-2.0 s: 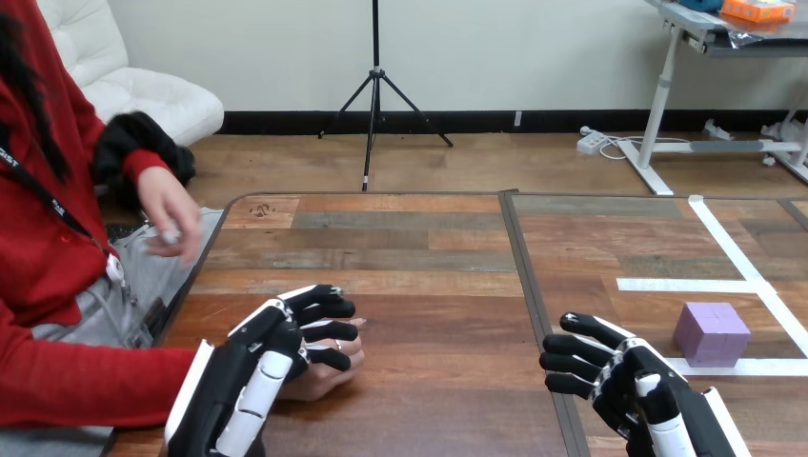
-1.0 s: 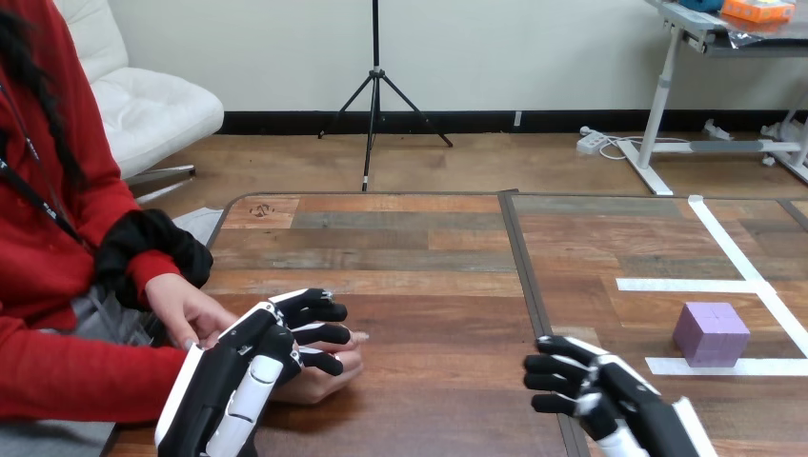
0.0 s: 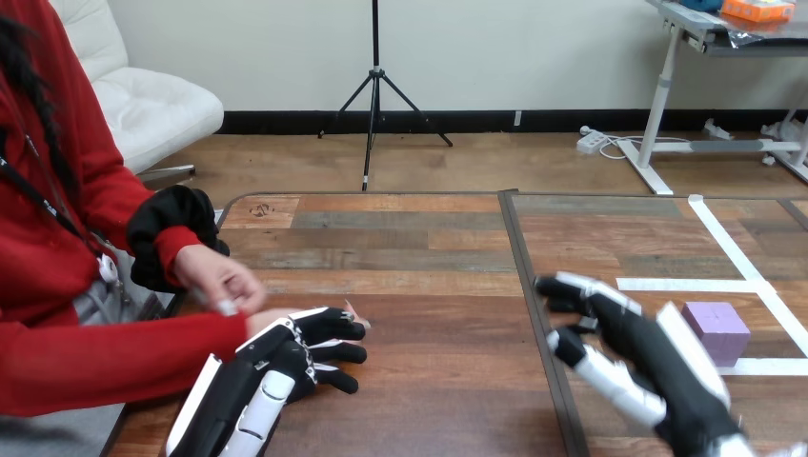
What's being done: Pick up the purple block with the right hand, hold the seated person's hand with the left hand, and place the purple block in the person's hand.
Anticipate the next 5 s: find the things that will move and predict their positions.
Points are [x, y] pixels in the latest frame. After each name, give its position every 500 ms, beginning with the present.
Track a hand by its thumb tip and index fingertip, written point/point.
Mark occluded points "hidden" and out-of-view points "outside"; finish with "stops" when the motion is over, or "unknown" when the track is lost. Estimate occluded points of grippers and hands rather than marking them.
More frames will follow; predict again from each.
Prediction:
left robot hand: [293, 350]/[352, 316] [292, 351]/[352, 317] [290, 353]/[352, 319] [289, 354]/[352, 321] [287, 353]/[350, 320] [287, 353]/[350, 321] [287, 353]/[351, 322] [285, 353]/[349, 324] [282, 353]/[344, 324] [276, 351]/[341, 322] [274, 351]/[341, 322]
right robot hand: [552, 338]/[537, 285] [564, 312]/[565, 257] [576, 285]/[592, 229] [589, 268]/[619, 211] [607, 288]/[641, 233] [617, 306]/[657, 255] [624, 323]/[667, 278] [630, 335]/[678, 291] [638, 345]/[684, 294] [653, 362]/[689, 297] [664, 372]/[689, 298]
person's right hand: [347, 304]/[367, 326] [338, 305]/[357, 328] [328, 305]/[346, 329] [318, 304]/[336, 330] [306, 298]/[332, 326] [309, 297]/[328, 328] [323, 300]/[323, 334] [331, 304]/[321, 336] stops
person's left hand: [230, 311]/[255, 307] [239, 306]/[260, 301] [249, 301]/[265, 295] [255, 297]/[268, 290] [249, 297]/[261, 290] [197, 313]/[214, 310] [115, 340]/[140, 344] [104, 346]/[125, 358] [126, 355]/[141, 359] outside outside

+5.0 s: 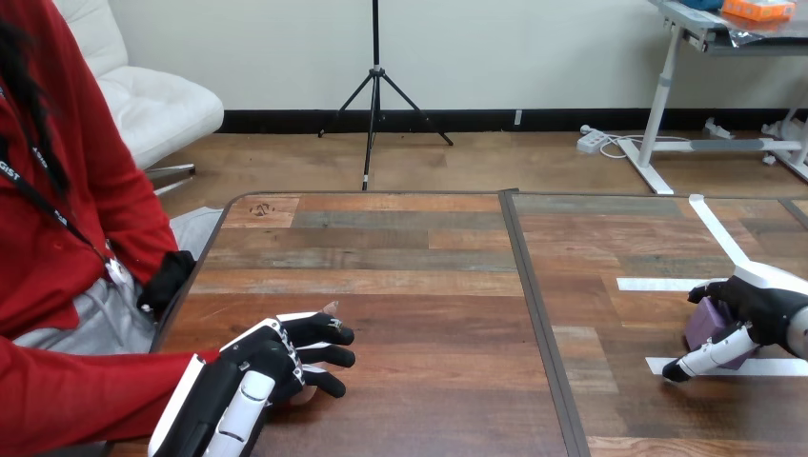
purple block: [720, 333] [720, 332] [721, 332] [720, 336] [718, 340] [717, 343] [717, 343] [707, 341] [688, 341] [687, 335] [686, 328]
left robot hand: [274, 351]/[341, 322] [274, 351]/[340, 322] [273, 350]/[341, 324] [273, 349]/[343, 326] [273, 348]/[344, 327] [273, 347]/[346, 328] [273, 347]/[346, 329] [324, 367]/[353, 350] [336, 423]/[306, 316] [330, 415]/[301, 303] [325, 408]/[297, 290]
right robot hand: [664, 372]/[689, 298] [673, 381]/[692, 300] [688, 391]/[692, 303] [691, 386]/[697, 305] [695, 380]/[703, 306] [698, 375]/[708, 308] [698, 375]/[708, 308] [688, 370]/[698, 304] [670, 370]/[682, 302] [669, 363]/[679, 297] [667, 356]/[677, 292]

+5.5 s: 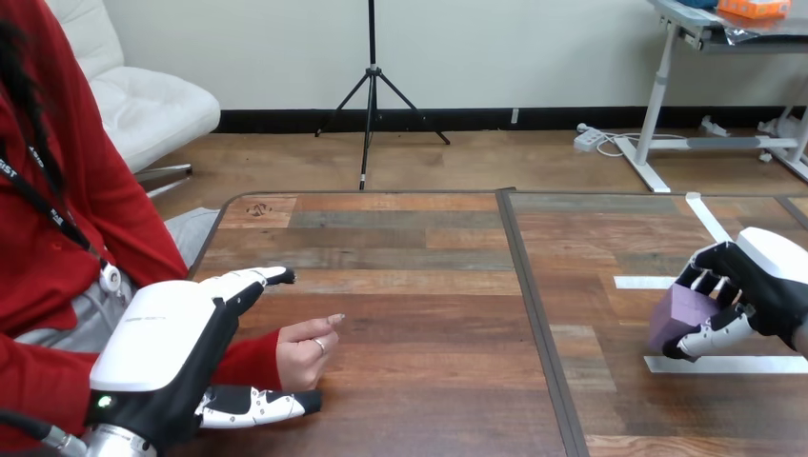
left robot hand: [319, 400]/[293, 276] [306, 403]/[288, 284] [291, 406]/[281, 293] [279, 411]/[275, 302] [272, 417]/[273, 310] [270, 415]/[273, 313] [270, 407]/[275, 315] [269, 399]/[277, 318] [267, 394]/[276, 320] [262, 393]/[272, 322] [257, 393]/[268, 324]
person's right hand: [343, 317]/[336, 337] [343, 318]/[337, 338] [347, 324]/[339, 342] [359, 334]/[345, 349] [369, 342]/[350, 355] [376, 346]/[357, 359] [382, 351]/[362, 362] [388, 355]/[368, 365] stops

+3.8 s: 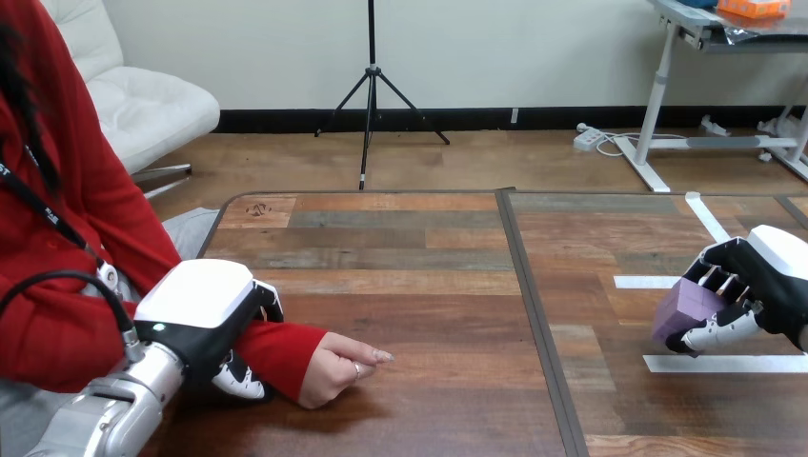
left robot hand: [269, 394]/[278, 319] [264, 393]/[274, 321] [259, 393]/[269, 324] [254, 393]/[265, 326] [255, 393]/[263, 325] [256, 393]/[260, 324] [255, 394]/[256, 325] [256, 396]/[256, 328] [259, 400]/[261, 328] [261, 402]/[268, 329] [263, 403]/[274, 331]
person's right hand: [391, 357]/[371, 367] [391, 356]/[371, 366] [390, 354]/[370, 364] [389, 352]/[370, 362] [386, 347]/[367, 358] [384, 340]/[365, 353] [382, 333]/[366, 349] [382, 336]/[370, 353] [385, 338]/[374, 356] stops

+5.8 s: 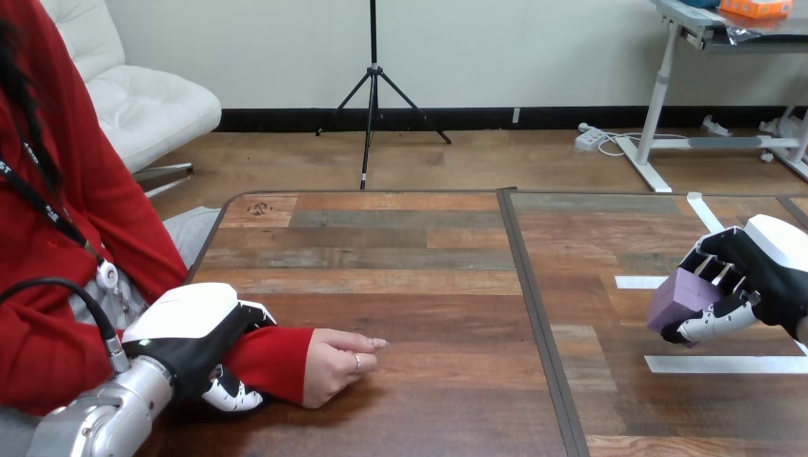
purple block: [684, 306] [683, 304] [682, 300] [675, 295] [672, 289] [666, 278] [639, 254] [610, 248] [585, 245] [559, 238] [533, 230]
left robot hand: [263, 403]/[274, 331] [261, 403]/[269, 331] [260, 401]/[263, 329] [266, 403]/[264, 329] [268, 405]/[263, 329] [270, 404]/[262, 327] [277, 387]/[268, 310] [287, 372]/[277, 294] [305, 347]/[294, 268] [328, 314]/[314, 234] [348, 283]/[332, 200]
right robot hand: [663, 333]/[678, 269] [662, 332]/[677, 268] [660, 328]/[674, 264] [655, 323]/[669, 258] [651, 317]/[667, 251] [644, 306]/[663, 240] [616, 283]/[638, 216] [588, 276]/[609, 210] [562, 274]/[583, 206] [537, 269]/[557, 199] [513, 263]/[530, 191]
person's right hand: [386, 343]/[376, 360] [386, 343]/[376, 360] [388, 346]/[376, 362] [389, 349]/[377, 365] [388, 348]/[377, 365] [387, 345]/[378, 363] [391, 326]/[389, 344] [399, 301]/[423, 341] [416, 270]/[460, 319] [437, 234]/[491, 277] [457, 200]/[518, 240]

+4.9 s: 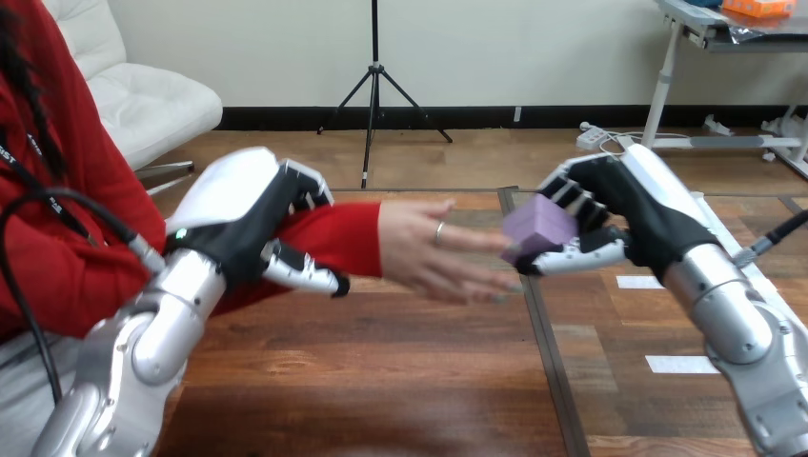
purple block: [539, 232] [510, 221] [493, 215] [481, 212] [476, 213] [473, 213] [472, 216] [473, 221] [476, 224] [479, 227] [472, 231]
left robot hand: [346, 288]/[330, 206] [355, 261]/[340, 178] [360, 259]/[345, 173] [364, 258]/[349, 171] [364, 260]/[350, 174] [364, 260]/[350, 174] [364, 263]/[351, 177] [362, 269]/[360, 182] [389, 264]/[370, 182] [415, 260]/[380, 182] [441, 256]/[405, 182]
right robot hand: [516, 265]/[537, 193] [499, 256]/[505, 184] [485, 255]/[485, 179] [474, 254]/[470, 175] [469, 255]/[463, 175] [467, 255]/[461, 177] [466, 256]/[458, 179] [466, 261]/[457, 184] [458, 262]/[453, 188] [451, 262]/[449, 191] [449, 265]/[454, 199]
person's right hand: [454, 205]/[515, 244] [466, 182]/[529, 227] [473, 175]/[533, 222] [475, 175]/[532, 215] [469, 186]/[524, 207] [467, 189]/[519, 206] [466, 191]/[514, 207] [465, 194]/[509, 211] [465, 197]/[513, 215] [466, 199]/[518, 219] [454, 198]/[499, 212]

